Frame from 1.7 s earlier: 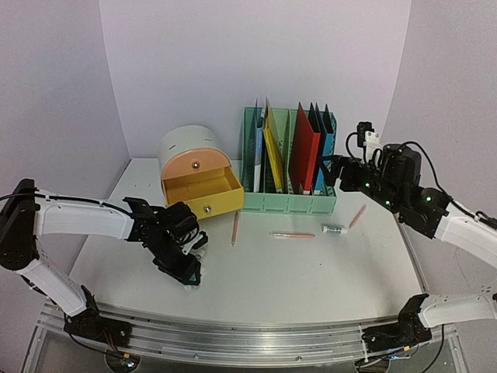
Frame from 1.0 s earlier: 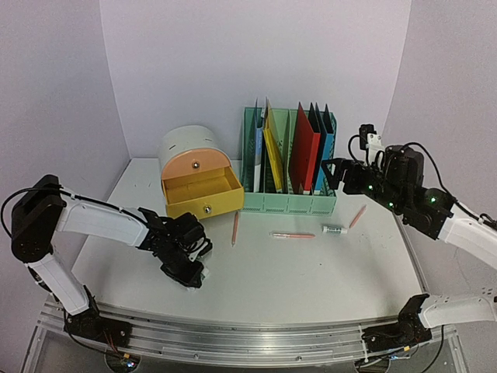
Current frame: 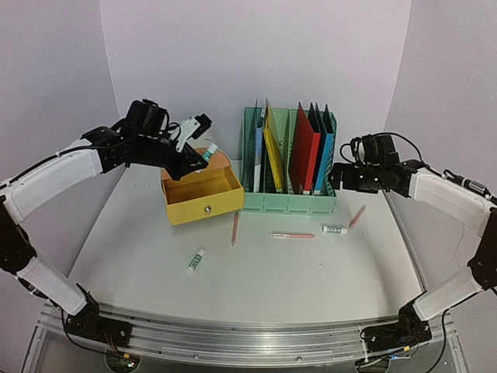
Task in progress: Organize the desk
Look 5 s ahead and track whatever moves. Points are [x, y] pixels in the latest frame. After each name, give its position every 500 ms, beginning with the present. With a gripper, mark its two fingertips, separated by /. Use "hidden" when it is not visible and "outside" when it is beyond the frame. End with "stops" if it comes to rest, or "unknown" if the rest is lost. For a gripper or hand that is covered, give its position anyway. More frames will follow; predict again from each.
white and green glue stick: [206, 158] hidden hidden hidden [193, 197] [193, 196] [193, 196] [193, 197] hidden hidden [193, 198]
white and green glue stick: [335, 229] [335, 229] [335, 229] [335, 229] [334, 195] [304, 149] [287, 135] [283, 136] [282, 137] [238, 145] hidden
robot's left gripper: [203, 163]/[206, 166] [190, 185]/[195, 195] [188, 169]/[197, 186] [186, 149]/[196, 166] [193, 159]/[197, 180] [228, 147]/[228, 168] [265, 118]/[262, 138] [279, 116]/[279, 127] [283, 125]/[283, 127] [259, 139]/[261, 144] [208, 167]/[210, 172]
robot's right gripper: [329, 178]/[356, 182] [325, 206]/[345, 193] [330, 238]/[337, 219] [334, 234]/[336, 224] [337, 223]/[338, 219] [306, 134]/[308, 128] [283, 137]/[285, 131] [280, 139]/[282, 133] [280, 141]/[281, 134] [280, 150]/[299, 122] [285, 162]/[305, 138]

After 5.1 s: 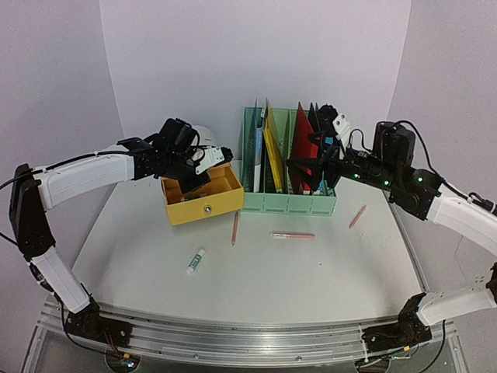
white and green glue stick: [196, 260] [196, 260] [196, 260] [196, 262] [215, 265] [208, 164] [208, 191] [210, 190] [210, 190] [210, 186] hidden
yellow drawer: [203, 195] [203, 195] [203, 195] [203, 195] [203, 195] [203, 195] [204, 194] [204, 194] [204, 194] [203, 190] [201, 183]
robot's left gripper: [205, 172]/[208, 182] [209, 150]/[219, 169] [198, 246]/[208, 267] [189, 258]/[199, 271] [205, 268]/[206, 271] [210, 167]/[212, 170] [196, 165]/[206, 180] [202, 183]/[203, 203] [201, 207]/[199, 220] [199, 196]/[198, 207] [200, 187]/[200, 198]
robot's right gripper: [287, 162]/[308, 138] [291, 164]/[311, 141] [291, 171]/[311, 149] [295, 169]/[315, 147] [296, 170]/[316, 147] [293, 173]/[312, 150] [293, 173]/[312, 150] [291, 174]/[311, 151] [290, 175]/[309, 153] [291, 174]/[310, 151] [296, 170]/[315, 147]

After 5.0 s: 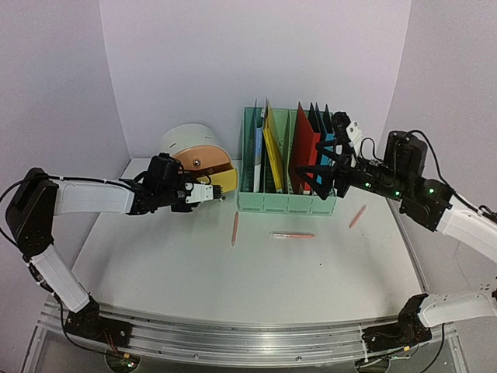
round white drawer cabinet: [196, 165] [196, 165] [196, 165] [196, 165] [196, 165] [196, 165] [196, 165] [194, 168] [195, 174] stops
grey-green drawer: [200, 195] [200, 195] [200, 195] [200, 195] [200, 195] [200, 195] [200, 195] [199, 201] [201, 207] [203, 211] [203, 211]
robot's left gripper: [199, 186]/[200, 197] [199, 181]/[200, 195] [198, 178]/[199, 195] [199, 192]/[197, 208] [207, 204]/[202, 219] [206, 195]/[203, 207] [205, 197]/[203, 202] [203, 203]/[201, 208] [207, 213]/[205, 218] [209, 216]/[207, 222] [209, 217]/[207, 223]
robot's right gripper: [296, 170]/[315, 147] [298, 168]/[317, 145] [301, 167]/[321, 144] [301, 167]/[321, 144] [300, 170]/[319, 148] [298, 174]/[316, 149] [298, 172]/[316, 148] [295, 175]/[313, 150] [291, 178]/[309, 154] [282, 176]/[299, 157] [221, 174]/[225, 173]

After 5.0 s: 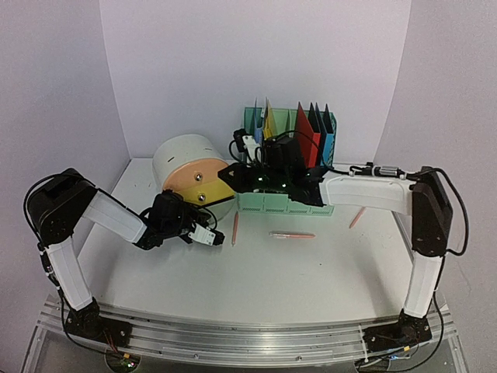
pink pen: [235, 228] [235, 228] [235, 228] [235, 228] [235, 228] [235, 228] [235, 228] hidden hidden [245, 177] [224, 169]
robot's left gripper: [209, 217]/[207, 223] [210, 216]/[208, 222] [214, 220]/[212, 225] [217, 226]/[215, 233] [216, 227]/[213, 242] [212, 212]/[212, 243] [167, 178]/[184, 194] [166, 179]/[183, 195] [169, 181]/[185, 197] [200, 186]/[209, 194] [214, 177]/[218, 172]
robot's right gripper: [221, 174]/[225, 173] [206, 182]/[206, 182] [200, 182]/[200, 182] [201, 182]/[201, 182] [206, 173]/[211, 174] [242, 191]/[262, 198] [229, 239]/[247, 239] [230, 237]/[243, 237] [254, 244]/[257, 245] [251, 202]/[254, 203] [221, 194]/[223, 194]

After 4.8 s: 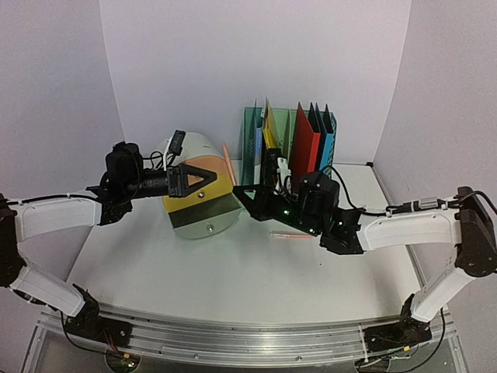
pink pen: [230, 166] [216, 173] [207, 190] [206, 210] hidden hidden hidden hidden hidden [197, 208] [197, 208]
pink pen: hidden hidden hidden hidden hidden hidden [357, 217] [361, 213] [348, 189] [287, 136] [252, 109]
robot's left gripper: [210, 178]/[215, 177] [218, 169]/[218, 169] [211, 180]/[212, 181] [206, 209]/[207, 211] [209, 195]/[210, 197] [205, 193]/[210, 211] [211, 183]/[219, 205] [209, 185]/[218, 207] [220, 169]/[225, 183] [243, 136]/[238, 145] [249, 125]/[246, 133]
robot's right gripper: [235, 190]/[237, 190] [219, 196]/[221, 196] [252, 190]/[270, 192] [278, 194]/[298, 197] [283, 193]/[303, 196] [340, 204]/[358, 214] [354, 199]/[369, 208] [360, 214]/[362, 215] [368, 144]/[370, 145] [276, 111]/[277, 111] [253, 99]/[254, 98]

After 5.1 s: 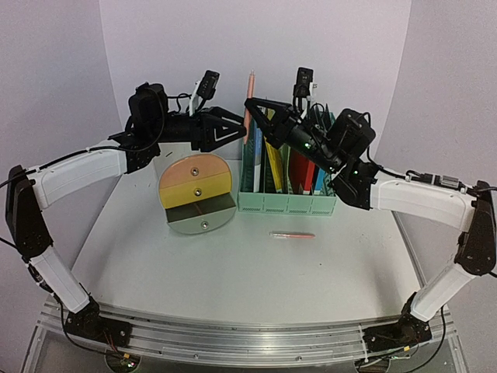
pink pen: [248, 107] [234, 128] [220, 151] [206, 179] [196, 203] [200, 207] stops
pink pen with clear cap: [293, 235] [293, 235] [293, 235] [293, 235] [293, 235] [293, 235] [293, 235] [293, 235] [286, 216] [263, 181] [228, 137]
robot's left gripper: [249, 123]/[245, 131] [247, 127]/[247, 128] [200, 192]/[201, 194] [186, 206]/[186, 208] [185, 202]/[188, 216] [213, 176]/[214, 200] [215, 168]/[219, 190] [212, 164]/[216, 187] [211, 165]/[216, 187] [219, 152]/[221, 166] [234, 133]/[232, 141]
robot's right gripper: [249, 102]/[250, 101] [241, 102]/[244, 101] [280, 102]/[309, 106] [288, 114]/[318, 117] [293, 110]/[322, 113] [283, 179]/[309, 163] [294, 233]/[303, 211] [296, 247]/[300, 228] [298, 239]/[298, 237] [261, 152]/[263, 151] [229, 147]/[230, 146]

